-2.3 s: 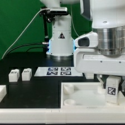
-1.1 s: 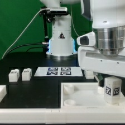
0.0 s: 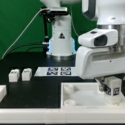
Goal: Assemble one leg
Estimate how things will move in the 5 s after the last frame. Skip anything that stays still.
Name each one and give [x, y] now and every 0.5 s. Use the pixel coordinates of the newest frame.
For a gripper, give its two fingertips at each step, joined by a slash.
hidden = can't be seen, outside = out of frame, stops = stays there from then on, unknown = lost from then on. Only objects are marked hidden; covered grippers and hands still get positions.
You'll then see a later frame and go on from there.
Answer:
gripper: [104, 91]/[124, 87] [109, 90]/[119, 88] [108, 89]/[119, 89] [108, 89]/[117, 92] [105, 88]/[121, 93] [101, 89]/outside [102, 90]/[123, 86] [104, 90]/[120, 86] [107, 89]/[117, 87] [107, 88]/[119, 89] [109, 87]/[118, 91]

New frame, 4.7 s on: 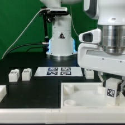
gripper: [108, 88]/[119, 90] [108, 87]/[119, 92] [102, 87]/outside [103, 90]/outside [108, 90]/[120, 88] [109, 89]/[119, 88] [108, 88]/[119, 90] [109, 87]/[118, 91] [109, 86]/[117, 91] [102, 86]/outside [102, 89]/outside

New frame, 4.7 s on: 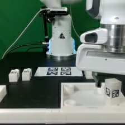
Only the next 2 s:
white square tabletop: [92, 96] [92, 96] [92, 96] [91, 95] [90, 94]
gripper: [102, 87]/outside [102, 90]/[123, 87] [107, 89]/[117, 88] [108, 88]/[119, 89] [102, 87]/[113, 90]

